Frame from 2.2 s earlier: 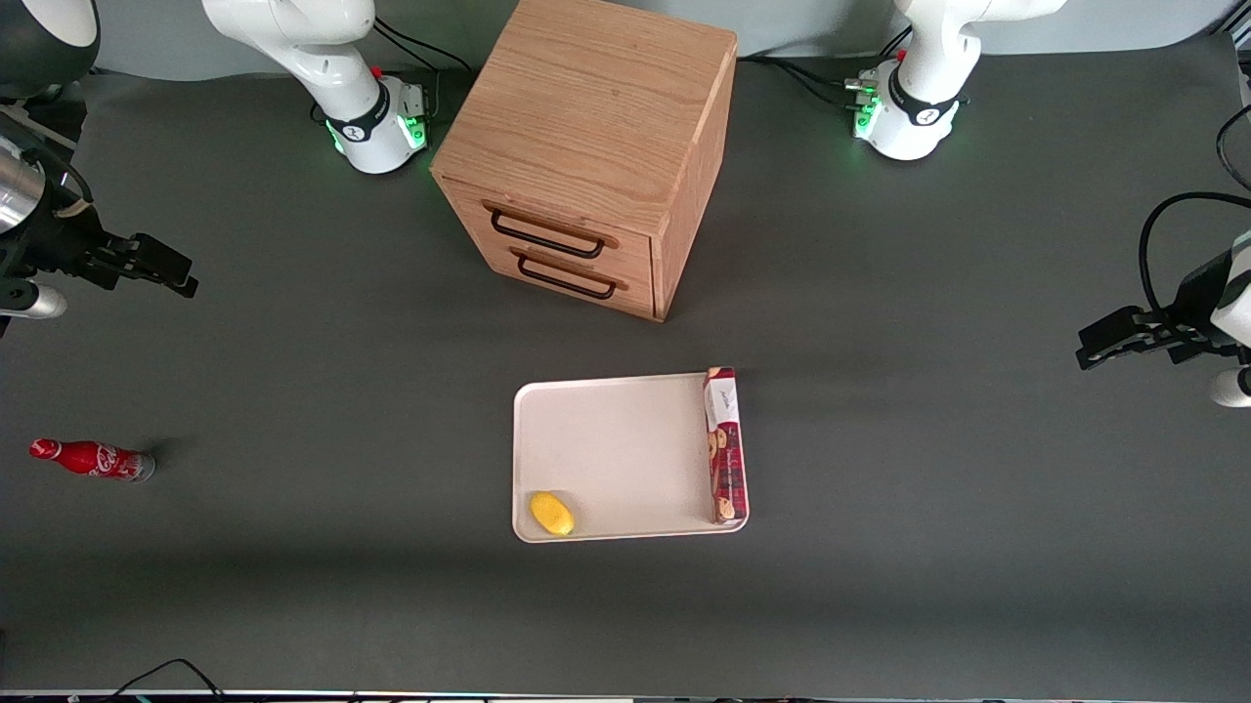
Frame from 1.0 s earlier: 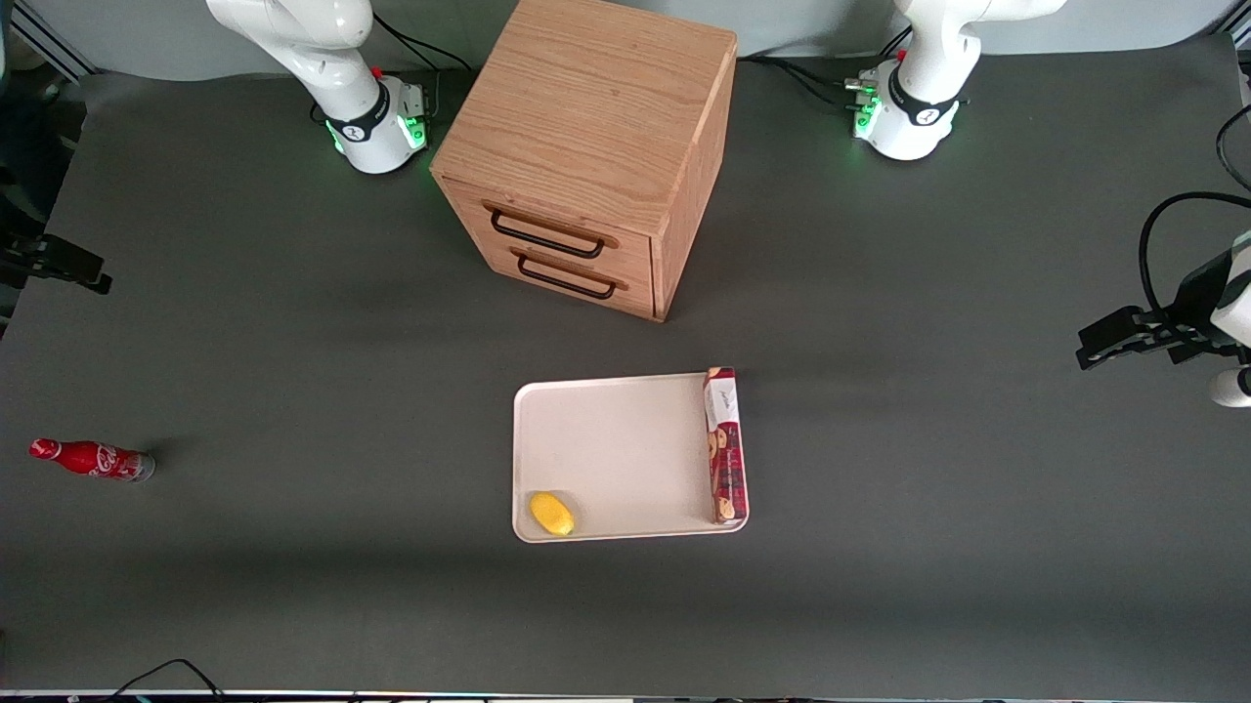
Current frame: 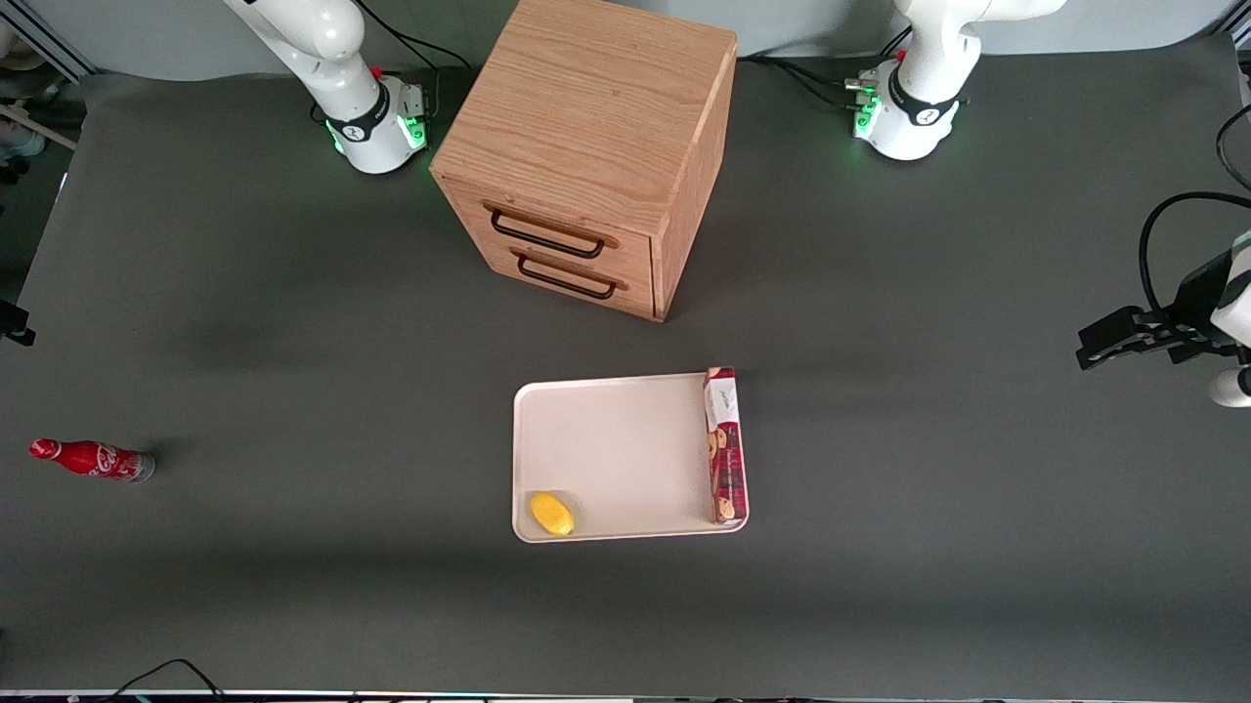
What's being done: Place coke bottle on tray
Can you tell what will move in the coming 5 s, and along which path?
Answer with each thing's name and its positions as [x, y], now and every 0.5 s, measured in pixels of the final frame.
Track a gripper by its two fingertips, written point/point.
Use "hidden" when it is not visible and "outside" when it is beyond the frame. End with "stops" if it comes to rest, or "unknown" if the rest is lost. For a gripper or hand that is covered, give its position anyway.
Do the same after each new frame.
red coke bottle: [98, 461] [98, 461] [98, 461] [98, 461] [98, 461] [98, 461] [98, 461] [98, 461] [97, 462] [75, 454] [62, 419]
gripper: outside/[29, 340] outside/[40, 375] outside/[51, 410] [27, 441]/[79, 429] [17, 443]/[70, 431] [28, 444]/[79, 432] [33, 447]/[83, 436] [41, 455]/[78, 446] [50, 455]/[69, 450] [39, 451]/[59, 446] outside

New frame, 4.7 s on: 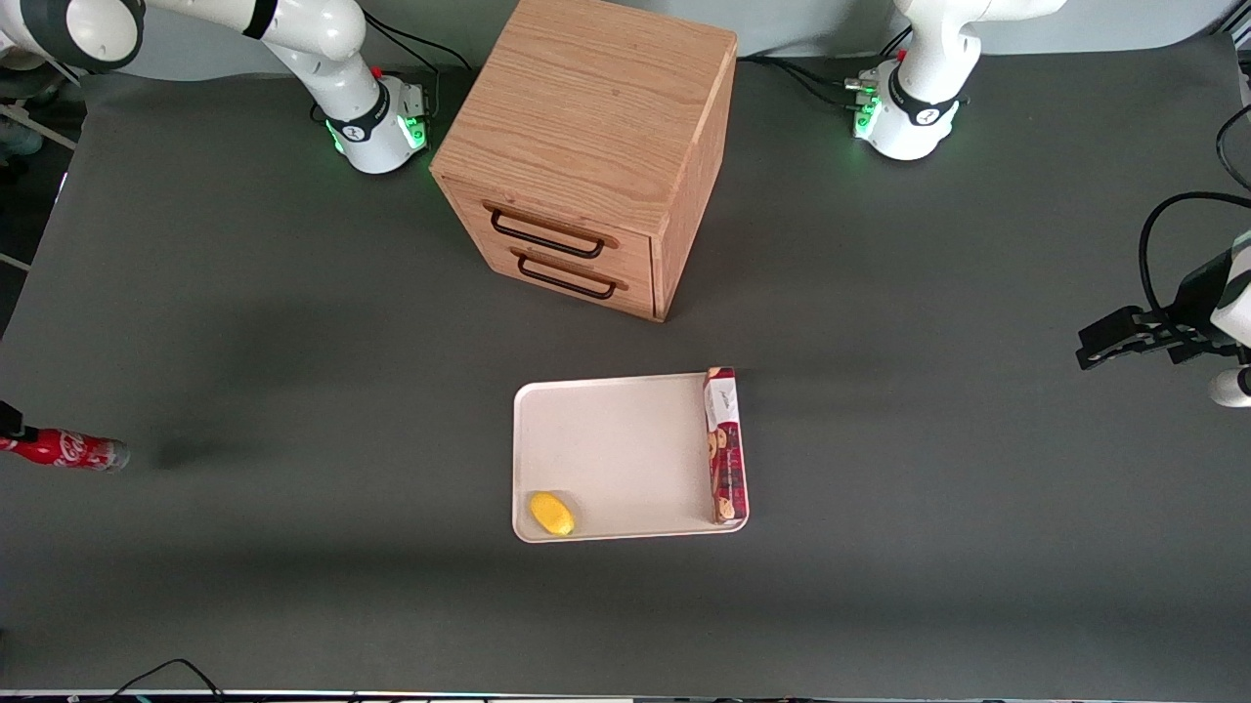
red coke bottle: [68, 451] [59, 405] [50, 358] [256, 371] [438, 365] [482, 383] [519, 402] [536, 412] stops
gripper: [17, 444]/[38, 438] outside outside [196, 356]/[219, 356] [405, 344]/[428, 348] [489, 377]/[509, 380] [503, 394]/[522, 398] [518, 395]/[538, 398] [506, 403]/[546, 410] [446, 412]/[512, 405] [274, 360]/[350, 354]

